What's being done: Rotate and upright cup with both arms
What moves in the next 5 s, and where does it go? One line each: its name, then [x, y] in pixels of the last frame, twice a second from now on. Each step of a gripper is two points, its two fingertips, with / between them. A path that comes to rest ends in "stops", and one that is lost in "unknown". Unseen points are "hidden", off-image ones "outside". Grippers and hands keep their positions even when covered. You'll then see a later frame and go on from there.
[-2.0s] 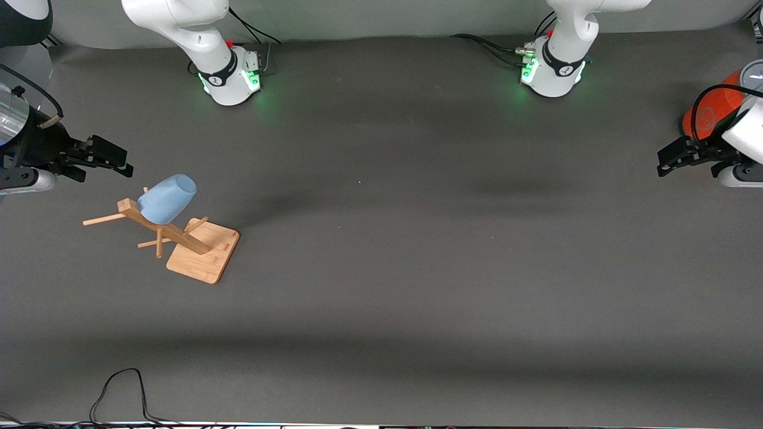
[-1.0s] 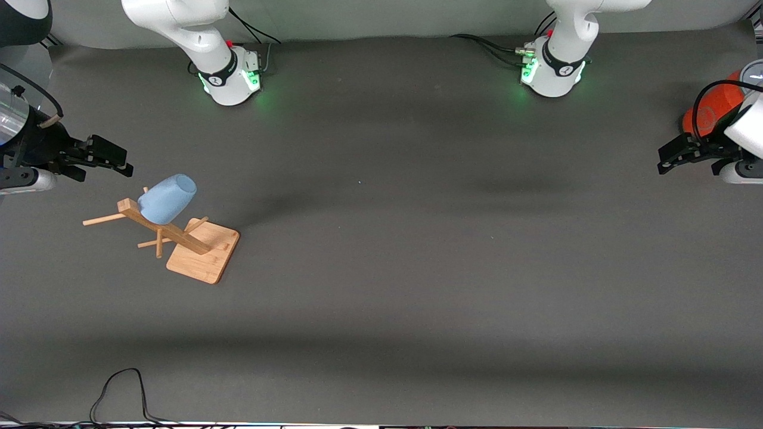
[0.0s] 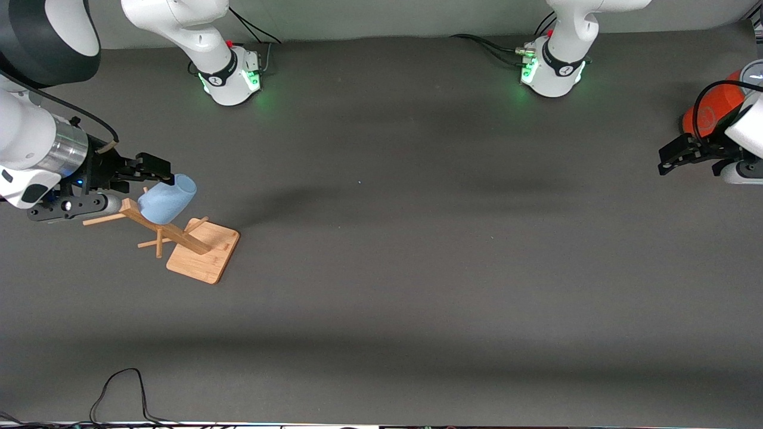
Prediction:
robot's left gripper: [663, 171]/[713, 171] [669, 182]/[720, 182] [670, 193]/[721, 194] [673, 192]/[728, 195] [676, 193]/[731, 194] [680, 191]/[735, 190] [686, 182]/[741, 179] [689, 173]/[742, 170] [684, 169]/[736, 166] stops
robot's right gripper: [133, 188]/[174, 181] [163, 186]/[206, 178] [184, 197]/[226, 190] [196, 200]/[238, 191] [158, 199]/[202, 181] [145, 209]/[187, 186] [135, 216]/[171, 186] [140, 187]/[172, 154] [125, 202]/[149, 165] [156, 198]/[169, 162] [164, 191]/[166, 157]

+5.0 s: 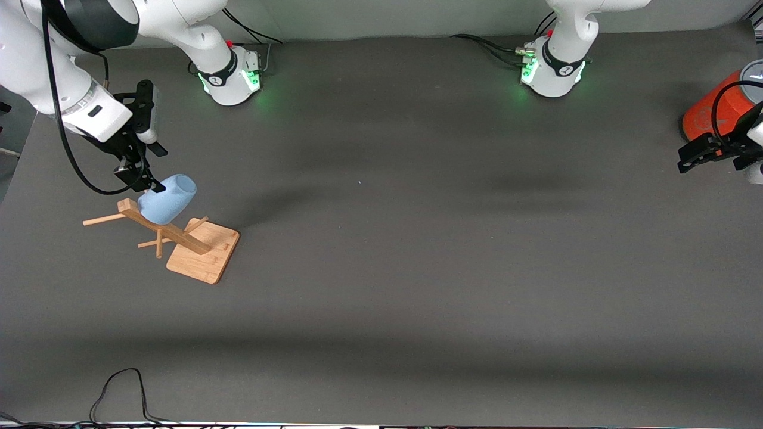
light blue cup: [167, 198] [167, 198] [167, 197] [166, 195] [167, 192] [170, 187] [172, 181] [201, 167] [258, 162] [336, 183] [415, 187]
robot's left gripper: [683, 168]/[735, 165] [682, 168]/[734, 165] [680, 168]/[732, 166] [679, 169]/[731, 166] [678, 169]/[730, 166] [678, 169]/[729, 167] [677, 169]/[729, 167] [683, 173]/[735, 170] [687, 175]/[739, 172] [699, 179]/[751, 175] [698, 181]/[750, 176]
robot's right gripper: [164, 191]/[166, 157] [176, 201]/[175, 170] [189, 209]/[188, 178] [187, 209]/[188, 182] [191, 208]/[192, 185] [190, 204]/[193, 180] [190, 198]/[195, 172] [212, 189]/[219, 162] [266, 183]/[276, 154] [339, 200]/[356, 175] [409, 202]/[432, 188]

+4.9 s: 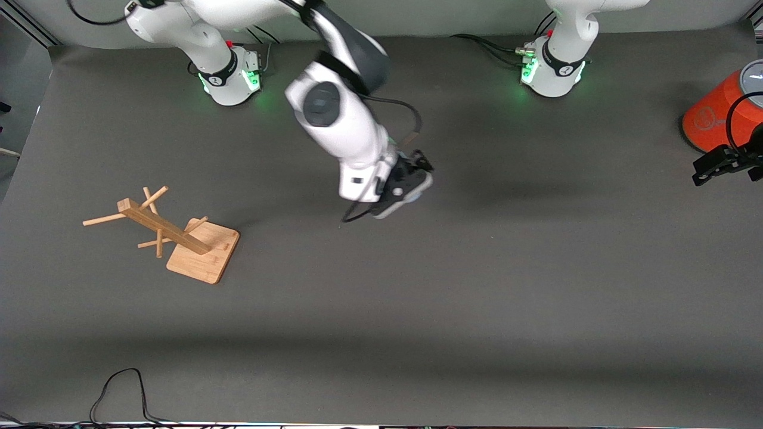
light blue cup: [410, 187] [434, 191] [439, 210] [439, 219] [446, 227] [457, 234] [462, 238] [456, 244] [443, 233] [439, 224] [436, 217]
robot's left gripper: [698, 181]/[750, 176] [702, 181]/[754, 176] [693, 184]/[744, 179] [642, 208]/[677, 199] [574, 236]/[592, 216] [507, 242]/[517, 217] [475, 242]/[486, 220] [469, 249]/[475, 234] [464, 243]/[464, 242] [458, 237]/[458, 237] [457, 239]/[471, 226]
robot's right gripper: [399, 202]/[421, 186] [426, 212]/[449, 207] [427, 226]/[446, 232] [424, 228]/[442, 238] [413, 229]/[438, 244] [365, 225]/[396, 233] [274, 216]/[310, 214] [179, 205]/[219, 195] [143, 194]/[187, 185] [130, 189]/[175, 181] [125, 187]/[168, 177]

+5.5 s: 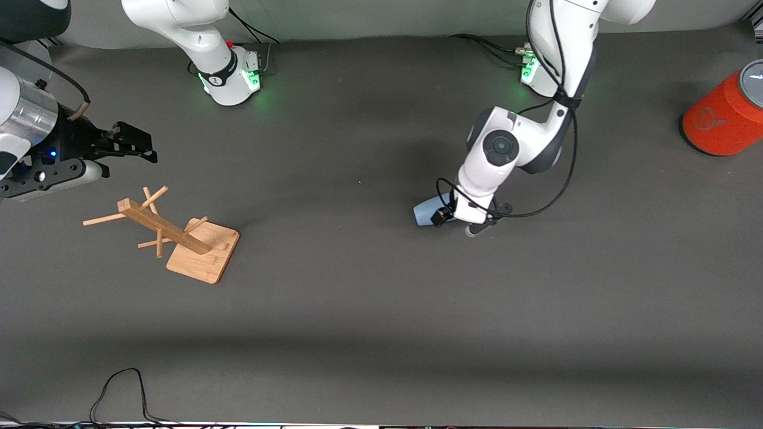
light blue cup: [433, 211] [426, 213] [428, 197] [428, 187] [433, 197] [437, 195] [440, 192] [433, 192] hidden [424, 192] [425, 192]
robot's left gripper: [438, 224]/[463, 208] [428, 219]/[442, 211] [432, 214]/[433, 214] [432, 209]/[434, 208] [455, 221]/[456, 219] [459, 207]/[460, 206] [448, 201]/[448, 200] [445, 210]/[449, 191] [433, 209]/[447, 179] [449, 209]/[477, 183] [524, 214]/[567, 200]
robot's right gripper: [113, 173]/[157, 160] [112, 166]/[155, 152] [108, 168]/[150, 153] [107, 168]/[149, 153] [98, 167]/[141, 153] [94, 167]/[137, 154] stops

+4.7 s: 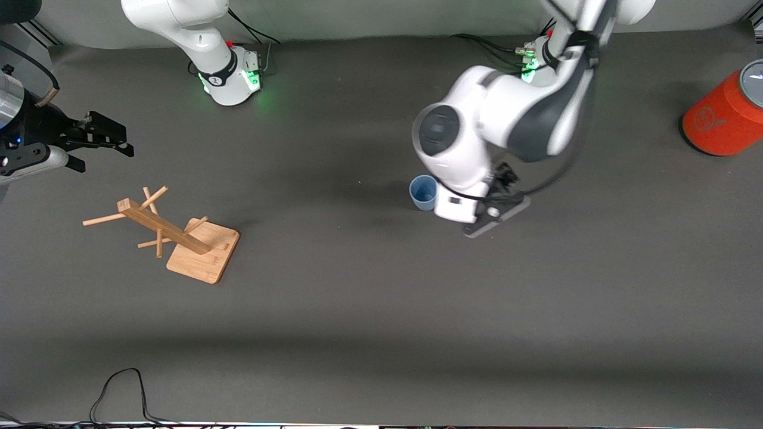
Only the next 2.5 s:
robot's left gripper: [469, 212]/[502, 190] [566, 210]/[614, 201] [657, 177]/[712, 174] [684, 137]/[744, 133] [671, 148]/[725, 147] [676, 142]/[730, 142]

